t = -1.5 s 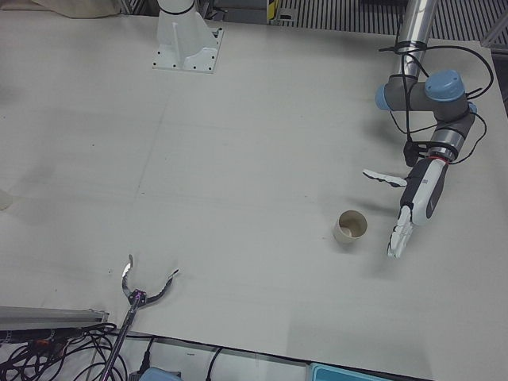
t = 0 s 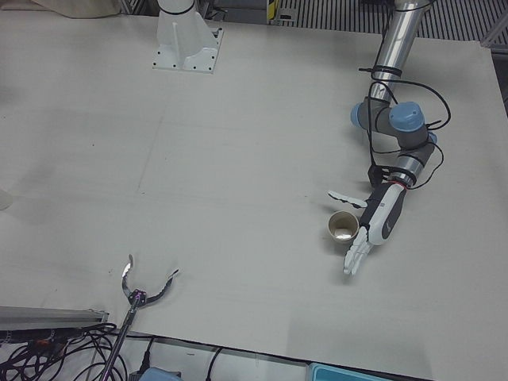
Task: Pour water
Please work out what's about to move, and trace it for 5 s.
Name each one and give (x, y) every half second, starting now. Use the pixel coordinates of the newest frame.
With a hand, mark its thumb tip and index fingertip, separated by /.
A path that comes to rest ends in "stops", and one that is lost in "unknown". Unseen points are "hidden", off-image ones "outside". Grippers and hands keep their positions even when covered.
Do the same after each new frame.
beige cup: (343, 227) (346, 227) (348, 227) (347, 227) (348, 226) (350, 225) (359, 225) (369, 225) (376, 221) (381, 215) (385, 210)
right robot hand: (329, 193)/(347, 272) (331, 194)/(350, 273) (333, 196)/(352, 272) (332, 198)/(349, 271) (334, 204)/(343, 258) (338, 211)/(336, 241) (345, 214)/(344, 242) (351, 216)/(353, 243) (356, 212)/(359, 239) (361, 205)/(364, 232) (365, 201)/(368, 227)

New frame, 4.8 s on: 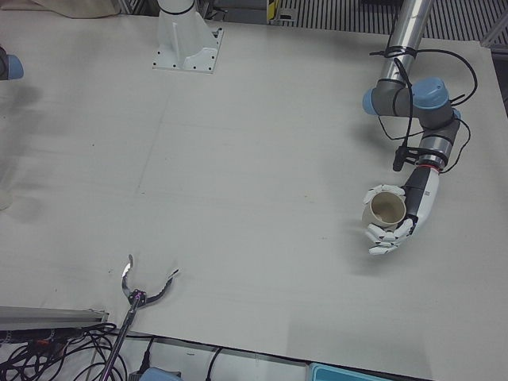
beige cup: (385, 210) (386, 211) (387, 211) (387, 211) (387, 211) (388, 211) (388, 211) (376, 209) (320, 203) (247, 189) (200, 174)
right robot hand: (365, 201)/(367, 227) (366, 202)/(368, 227) (367, 202)/(369, 228) (367, 203)/(370, 228) (368, 203)/(370, 228) (368, 203)/(370, 227) (368, 203)/(371, 227) (357, 200)/(359, 225) (304, 191)/(302, 217) (242, 172)/(229, 201) (202, 156)/(182, 185)

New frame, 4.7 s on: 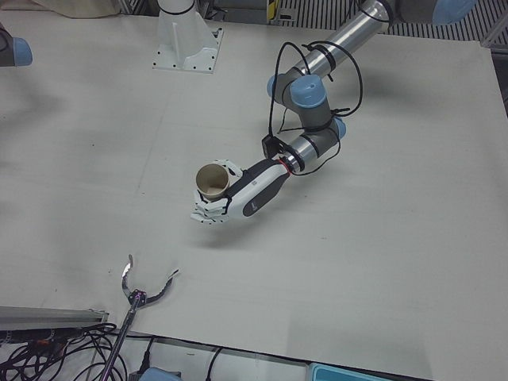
beige cup: (214, 183) (188, 168) (163, 153) (139, 138) (130, 129) (121, 119) (116, 113) (127, 121) (137, 130) (171, 144) (268, 172)
white paper cup: hidden hidden hidden (11, 98) (9, 91) (7, 84) (5, 78) hidden hidden hidden hidden
right robot hand: (214, 164)/(196, 193) (191, 149)/(170, 178) (167, 135)/(144, 164) (145, 121)/(120, 150) (138, 112)/(111, 140) (130, 103)/(102, 130) (125, 98)/(97, 123) (135, 106)/(107, 131) (144, 114)/(118, 140) (174, 128)/(152, 154) (261, 160)/(250, 184)
left robot hand: outside outside outside (46, 97)/(21, 107) (43, 92)/(18, 99) (40, 86)/(16, 92) (37, 82)/(14, 87) outside outside outside outside

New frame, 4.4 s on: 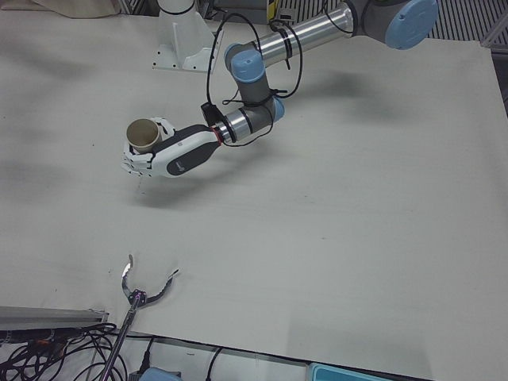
beige cup: (144, 137) (242, 164) (339, 192) (369, 199) (382, 201) (384, 204) (384, 206) stops
right robot hand: (151, 120)/(125, 146) (238, 152)/(224, 176) (325, 183)/(322, 205) (352, 192)/(352, 213) (367, 196)/(367, 216) (368, 198)/(369, 218) (367, 201)/(369, 220) (366, 203)/(369, 224) (366, 204)/(373, 238) (367, 203)/(376, 247) (368, 203)/(378, 252)

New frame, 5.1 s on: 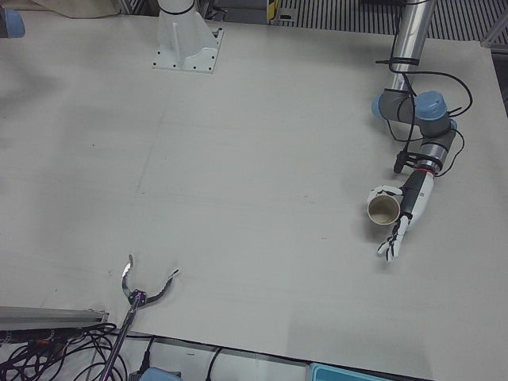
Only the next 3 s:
beige cup: (383, 209) (382, 215) (380, 220) (370, 232) stops
right robot hand: (368, 202)/(379, 252) (371, 194)/(386, 253) (373, 186)/(392, 253) (377, 173)/(396, 253) (379, 168)/(399, 252) (382, 165)/(402, 249) (386, 161)/(406, 245)

